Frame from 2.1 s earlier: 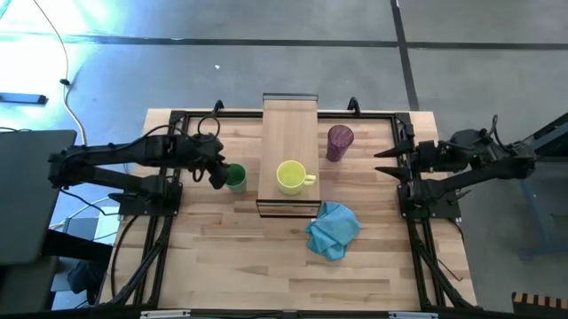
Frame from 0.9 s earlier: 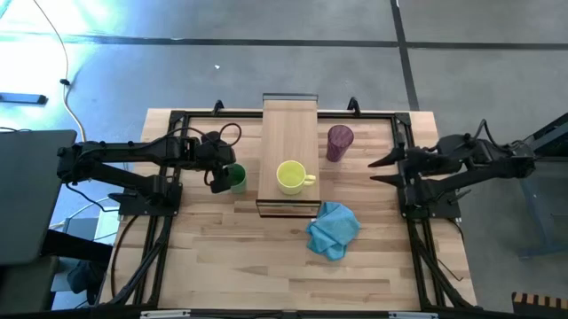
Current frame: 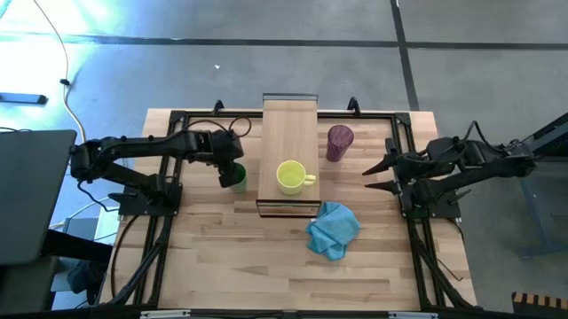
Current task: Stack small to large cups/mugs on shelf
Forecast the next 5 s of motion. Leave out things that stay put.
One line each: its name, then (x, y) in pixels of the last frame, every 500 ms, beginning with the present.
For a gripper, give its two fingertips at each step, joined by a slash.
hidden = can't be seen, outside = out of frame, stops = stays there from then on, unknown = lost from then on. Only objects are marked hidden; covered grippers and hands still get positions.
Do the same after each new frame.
green plastic cup: (236, 178) (238, 177) (248, 159) (258, 140) (268, 121) (279, 126) (288, 130) (289, 134) (290, 138) stops
robot's left gripper: (234, 158)/(237, 166) (236, 164)/(236, 164) (233, 154)/(233, 154) (234, 119)/(234, 119) (263, 107)/(263, 107) (278, 110)/(278, 110) (285, 116)/(285, 116) (288, 119)/(288, 119) (288, 124)/(288, 124) stops

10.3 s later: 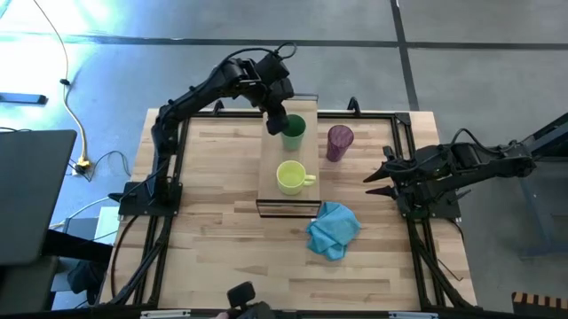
robot's left gripper: (284, 111)/(286, 119) (269, 112)/(272, 123) (255, 121)/(255, 134) (249, 149)/(247, 162) (243, 164)/(241, 176) (244, 175)/(241, 187) (246, 179)/(243, 190) stops
robot's right gripper: (364, 192)/(362, 183) (363, 189)/(361, 179) (363, 150)/(367, 141) (376, 140)/(381, 133) (369, 137)/(373, 131) (359, 123)/(363, 117) (349, 120)/(351, 114) (344, 122)/(344, 115) (340, 128)/(340, 121) stops

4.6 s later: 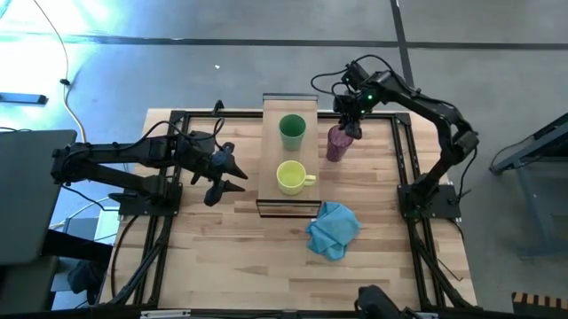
tall purple tumbler: (339, 143) (338, 142) (338, 142) (339, 142) (340, 140) (341, 139) (342, 130) (343, 107) (340, 92) (327, 87) (314, 84)
robot's right gripper: (338, 129)/(339, 125) (338, 128)/(338, 123) (339, 128)/(339, 123) (339, 125)/(339, 120) (338, 129)/(338, 124) (341, 123)/(341, 122) (343, 116)/(343, 116) (347, 93)/(347, 93) (345, 77)/(345, 77) (334, 74)/(334, 74) (320, 71)/(320, 71)

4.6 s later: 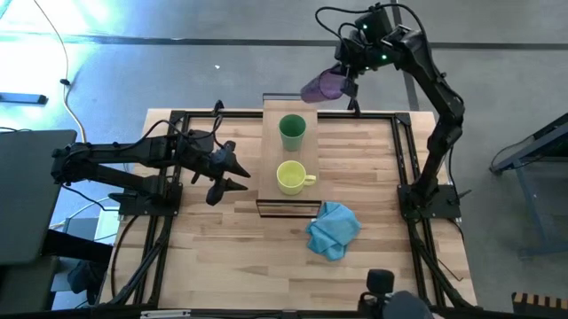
tall purple tumbler: (324, 86) (312, 84) (302, 85) (298, 91) (299, 96) (299, 98) stops
robot's right gripper: (329, 72)/(329, 72) (318, 68)/(318, 68) (309, 74)/(309, 74) (310, 77)/(310, 77) (308, 85)/(308, 85) (307, 84)/(307, 84) (304, 87)/(304, 87) stops

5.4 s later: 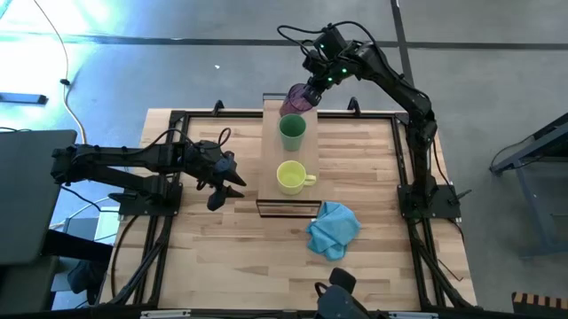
tall purple tumbler: (297, 100) (297, 101) (296, 99) (293, 98) (289, 100) (285, 119) stops
robot's right gripper: (304, 89)/(305, 88) (302, 89)/(303, 88) (302, 88)/(303, 87) (300, 85)/(301, 84) (298, 86)/(299, 85) (297, 87)/(298, 86) (302, 88)/(302, 87) (311, 98)/(313, 94) (310, 103)/(312, 100) (308, 105)/(310, 102) (306, 108)/(308, 105)

